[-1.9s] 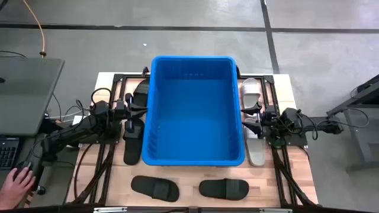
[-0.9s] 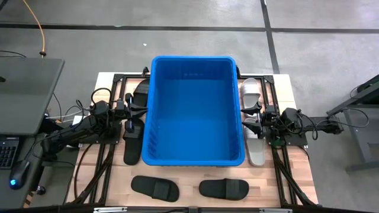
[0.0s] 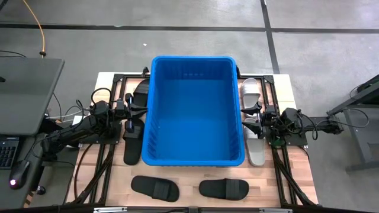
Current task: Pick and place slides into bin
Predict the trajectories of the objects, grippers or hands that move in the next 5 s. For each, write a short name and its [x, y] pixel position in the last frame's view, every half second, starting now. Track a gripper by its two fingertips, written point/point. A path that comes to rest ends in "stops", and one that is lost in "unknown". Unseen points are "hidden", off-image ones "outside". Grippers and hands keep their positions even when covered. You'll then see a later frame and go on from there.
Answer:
robot's left gripper: [148, 110]/[148, 111] [148, 110]/[148, 111] [137, 101]/[137, 102] [123, 94]/[123, 96] [122, 93]/[121, 94] [128, 92]/[127, 93] [128, 93]/[128, 94] stops
robot's right gripper: [242, 122]/[240, 111] [242, 122]/[240, 111] [241, 113]/[244, 102] [248, 99]/[249, 96] [258, 92]/[249, 96] [257, 95]/[248, 98] [234, 142]/[230, 144] [237, 190]/[235, 186] [252, 200]/[245, 201] [240, 202]/[239, 206] [233, 194]/[235, 199]

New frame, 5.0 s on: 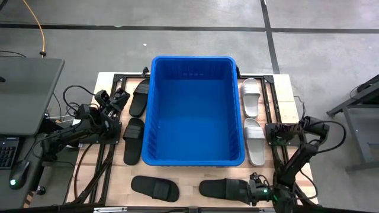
black slide sandal: [224, 189] [224, 189] [224, 189] [224, 189] [224, 191] [226, 200] [222, 204] [214, 167] [205, 130] [199, 99] [193, 85]
robot's left gripper: [130, 95]/[129, 96] [133, 97]/[132, 98] [133, 98]/[132, 98] [133, 97]/[132, 98] [136, 98]/[136, 99] [137, 99]/[136, 100] [136, 99]/[135, 99] [137, 100]/[136, 100] [134, 99]/[133, 100] [130, 97]/[129, 98] [129, 95]/[128, 96]
robot's right gripper: [233, 194]/[235, 199] [235, 195]/[238, 199] [235, 193]/[239, 195] [230, 192]/[236, 193] [233, 194]/[233, 194] [238, 207]/[238, 207] outside [230, 177]/[230, 177] [216, 126]/[216, 126] [209, 105]/[209, 105] [205, 87]/[205, 87]

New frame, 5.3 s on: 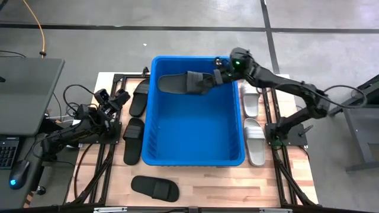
black slide sandal: [186, 83] [182, 80] [185, 87] [187, 91] stops
robot's left gripper: [127, 93]/[126, 94] [113, 85]/[112, 86] [113, 84]/[112, 85] [113, 84]/[112, 85] [114, 85]/[113, 85] [114, 86]/[113, 86] [116, 86]/[115, 86] [117, 86]/[116, 86] [117, 86]/[116, 86] [118, 86]/[117, 86] [113, 89]/[111, 90]
robot's right gripper: [196, 85]/[196, 85] [188, 80]/[188, 80] [189, 85]/[189, 85] [189, 90]/[189, 90] [193, 85]/[193, 85] [194, 91]/[194, 91] [192, 90]/[195, 90] [193, 92]/[200, 93] [187, 88]/[195, 88] [169, 89]/[175, 88] [166, 126]/[169, 121]

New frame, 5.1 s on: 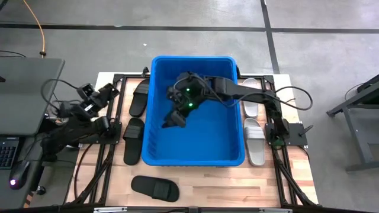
robot's left gripper: [111, 88]/[110, 89] [93, 87]/[92, 88] [96, 91]/[95, 92] [101, 106]/[100, 107] [118, 105]/[116, 106] [132, 94]/[131, 95] [137, 126]/[135, 127] [135, 165]/[134, 167] [135, 192]/[134, 193] [140, 206]/[139, 207] [143, 195]/[146, 200]
robot's right gripper: [163, 127]/[165, 121] [169, 153]/[160, 145] [156, 152]/[149, 146] [195, 128]/[188, 122] [229, 119]/[224, 115] [229, 119]/[225, 114] [229, 122]/[225, 117] [229, 125]/[225, 121] [231, 129]/[226, 124] [234, 135]/[227, 130] [234, 136]/[227, 131]

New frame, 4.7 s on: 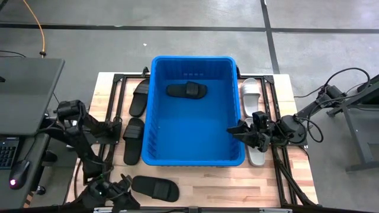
black slide sandal: [155, 188] [155, 188] [155, 188] [156, 188] [158, 190] [164, 184] [169, 157] [173, 117] [177, 84] [185, 82] [188, 82]
robot's left gripper: [139, 208]/[139, 210] [148, 188]/[151, 194] [154, 184]/[158, 190] [160, 188]/[163, 193] [163, 195]/[163, 195] [170, 195]/[170, 196] [171, 153]/[171, 153] [169, 106]/[169, 106] [181, 80]/[181, 80] [190, 79]/[190, 79] [193, 81]/[193, 81]
robot's right gripper: [234, 136]/[227, 131] [234, 137]/[227, 131] [235, 138]/[227, 133] [232, 140]/[226, 134] [231, 140]/[225, 134] [251, 135]/[240, 129] [250, 126]/[241, 123] [247, 126]/[239, 122] [245, 121]/[238, 118] stops

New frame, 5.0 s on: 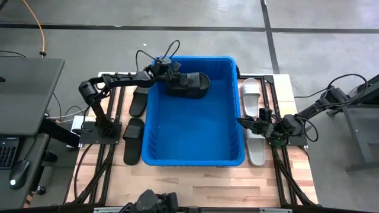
black slide sandal: [188, 82] [187, 82] [192, 82] [189, 84] [185, 87] [185, 88] stops
robot's left gripper: [193, 81]/[193, 81] [193, 80]/[193, 80] [198, 81]/[198, 81] [193, 88]/[193, 88] [191, 88]/[191, 88] [192, 88]/[196, 89] [188, 90]/[195, 91] [185, 92]/[195, 92] [180, 71]/[192, 75] [196, 80]/[204, 83] [210, 78]/[215, 83]
robot's right gripper: [242, 121]/[236, 119] [242, 121]/[236, 118] [241, 122]/[236, 119] [241, 125]/[235, 122] [241, 126]/[235, 123] [240, 126]/[234, 124] [240, 127]/[234, 124] [239, 126]/[234, 124] [239, 127]/[233, 125] [241, 127]/[235, 125] [252, 125]/[242, 123]

